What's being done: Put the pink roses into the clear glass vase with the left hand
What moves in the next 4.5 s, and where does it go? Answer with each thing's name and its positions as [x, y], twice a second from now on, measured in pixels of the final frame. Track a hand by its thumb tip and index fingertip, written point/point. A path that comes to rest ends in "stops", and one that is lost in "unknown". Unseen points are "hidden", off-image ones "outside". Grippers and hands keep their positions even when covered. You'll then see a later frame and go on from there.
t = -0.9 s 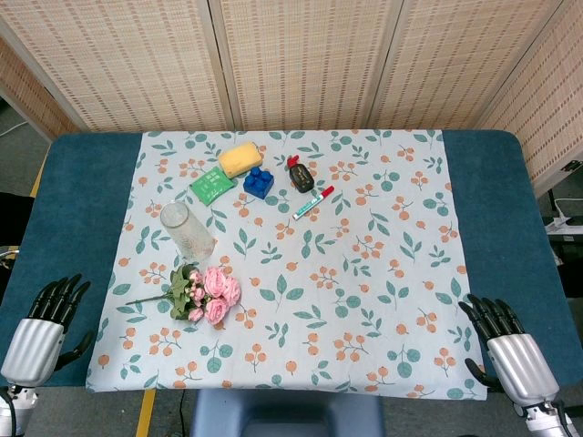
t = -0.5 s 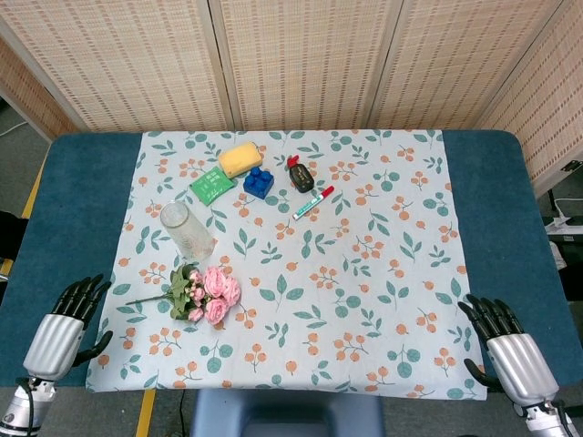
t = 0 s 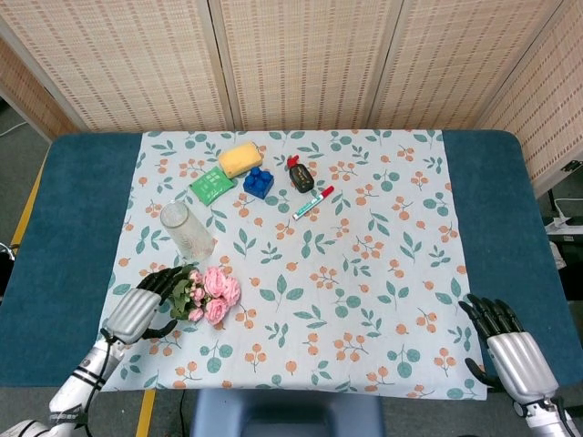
pink rose bouquet: [200, 295] [200, 295] [201, 300] [167, 265] [148, 184] [173, 134] [185, 141] [191, 172] [183, 192] [181, 200]
left robot hand: [176, 320]/[189, 274] [194, 310]/[210, 264] [193, 305]/[204, 277] [163, 283]/[170, 256] [150, 216]/[153, 190] [171, 165]/[175, 144] [182, 169]/[184, 150] [186, 195]/[189, 173] [178, 222]/[167, 165] [177, 241]/[151, 186]

